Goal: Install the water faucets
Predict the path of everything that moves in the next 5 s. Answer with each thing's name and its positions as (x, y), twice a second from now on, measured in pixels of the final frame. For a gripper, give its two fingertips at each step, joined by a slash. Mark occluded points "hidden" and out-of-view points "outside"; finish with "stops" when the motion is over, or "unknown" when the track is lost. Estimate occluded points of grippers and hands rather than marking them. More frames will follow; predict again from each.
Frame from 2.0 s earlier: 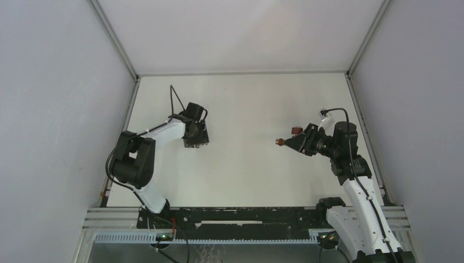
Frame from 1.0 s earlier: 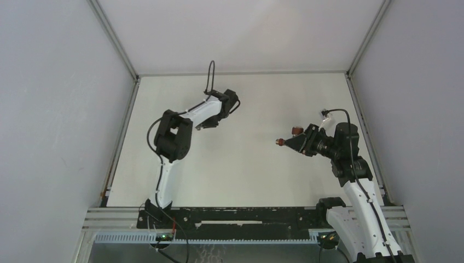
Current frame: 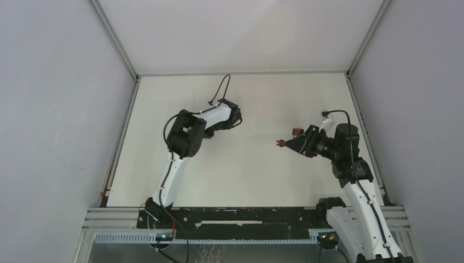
silver metal tee fitting: hidden hidden (186, 132) (186, 132) (186, 133) (192, 134) (193, 134) (192, 135) (191, 132) (191, 124) hidden
robot's left gripper: (188, 132)/(194, 136) (189, 131)/(197, 135) (170, 124)/(182, 119) (179, 128)/(188, 126) (181, 131)/(189, 129) (189, 132)/(203, 127) (184, 138)/(197, 138) (184, 141)/(192, 140) (189, 138)/(194, 138) (194, 134)/(194, 134) (194, 110)/(194, 111)

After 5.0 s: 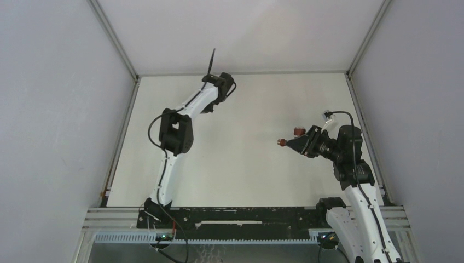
robot's left gripper: (194, 112)/(194, 112) (189, 127)/(189, 127) (188, 135)/(188, 135) (191, 138)/(192, 138) (190, 138)/(192, 139) (192, 139)/(194, 142) (194, 139)/(196, 142) (196, 135)/(200, 138) (184, 131)/(192, 128) (190, 145)/(202, 132) (191, 146)/(195, 130)

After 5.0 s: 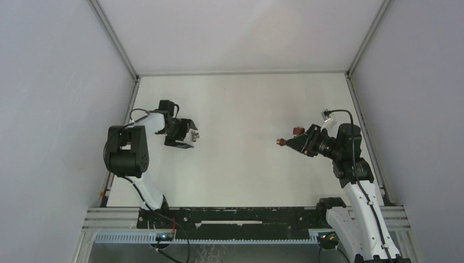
silver metal tee fitting: (195, 136) (195, 136) (194, 136) (194, 137) (194, 137) (195, 137) (196, 138) (197, 128) (207, 117) hidden hidden
red-brown faucet with knob: (296, 140) (296, 140) (296, 140) (296, 140) (295, 138) (295, 138) (296, 139) (296, 140) (298, 140) (310, 135) (318, 132)
robot's left gripper: (193, 147)/(196, 131) (195, 146)/(195, 131) (192, 147)/(193, 132) (193, 145)/(191, 130) (193, 145)/(191, 130) (194, 145)/(193, 133) (196, 144)/(195, 135) (198, 136)/(200, 127) (204, 119)/(211, 112) (216, 133)/(226, 129) (221, 135)/(231, 132)
robot's right gripper: (286, 142)/(289, 142) (286, 142)/(289, 142) (286, 142)/(289, 143) (286, 142)/(289, 143) (286, 139)/(288, 140) (285, 140)/(288, 140) (286, 140)/(288, 141) (286, 141)/(289, 141) (288, 141)/(291, 142) (300, 136)/(303, 138) (310, 129)/(313, 131)

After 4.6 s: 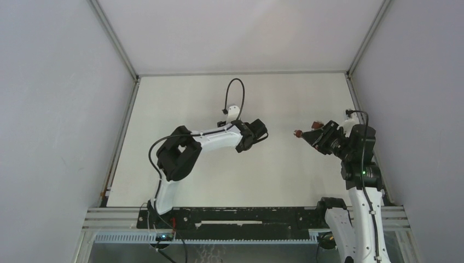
silver metal tee fitting: hidden hidden hidden hidden hidden (238, 137) (238, 137) (238, 137) (238, 137) (238, 138) (237, 128)
red-brown faucet with knob: (314, 134) (319, 131) (324, 129) (325, 129) (324, 128) (321, 128) (317, 129) (316, 130) (316, 130) (316, 130) (304, 133)
robot's left gripper: (219, 134)/(228, 130) (223, 135)/(233, 132) (231, 137)/(241, 134) (232, 137)/(243, 135) (229, 136)/(248, 133) (215, 120)/(235, 124) (231, 116)/(242, 131) (233, 126)/(240, 139) (234, 132)/(239, 143) (236, 138)/(240, 144) (239, 140)/(239, 140)
robot's right gripper: (303, 134)/(306, 136) (311, 128)/(315, 131) (313, 127)/(316, 130) (313, 127)/(316, 130) (313, 127)/(316, 130) (309, 127)/(312, 130) (305, 130)/(309, 132) stops

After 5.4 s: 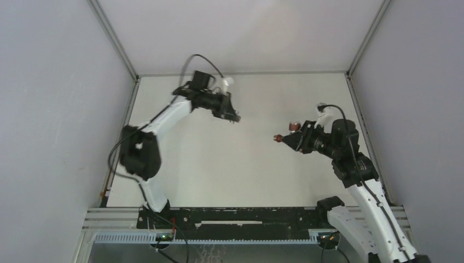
silver metal tee fitting: (236, 117) (226, 122) (229, 152) stops
red-brown faucet with knob: (291, 137) (264, 152) (270, 163) (260, 171) (255, 178) (253, 179) (251, 178) (249, 175) (247, 176) (247, 175) (249, 172)
robot's left gripper: (238, 120)/(239, 121) (230, 125)/(230, 125) (232, 157)/(232, 157) stops
robot's right gripper: (283, 138)/(287, 138) (257, 155)/(261, 149) (260, 162)/(264, 155) (252, 169)/(255, 163) (250, 169)/(253, 164) (248, 171)/(251, 167) (245, 170)/(247, 166) (244, 166)/(247, 162) stops

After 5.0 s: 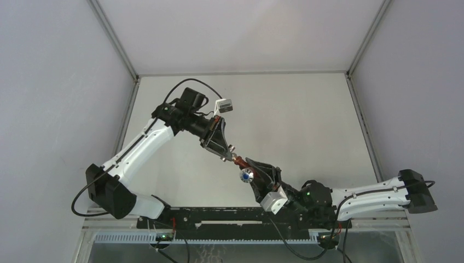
silver metal tee fitting: (228, 153) (229, 150) (230, 142) (232, 135) (236, 130) (236, 131) (235, 131) stops
red-brown faucet with knob: (249, 172) (250, 166) (253, 157) (257, 148) (264, 140) (265, 138) (264, 135) (263, 128) (261, 123) (257, 118) (257, 119)
robot's left gripper: (232, 159)/(232, 159) (231, 157)/(231, 156) (228, 152)/(228, 152) (238, 138)/(238, 138) (240, 135)/(240, 135) (240, 137)/(240, 137) (239, 135)/(239, 136) (240, 131)/(240, 133) (240, 130)/(241, 133) (236, 126)/(239, 130) (234, 123)/(238, 127)
robot's right gripper: (241, 165)/(245, 159) (238, 163)/(243, 156) (234, 160)/(240, 154) (242, 145)/(248, 140) (248, 140)/(251, 135) (248, 140)/(250, 135) (248, 136)/(249, 133) (247, 131)/(248, 129) (247, 127)/(246, 126) (244, 123)/(245, 125) (244, 121)/(246, 124)

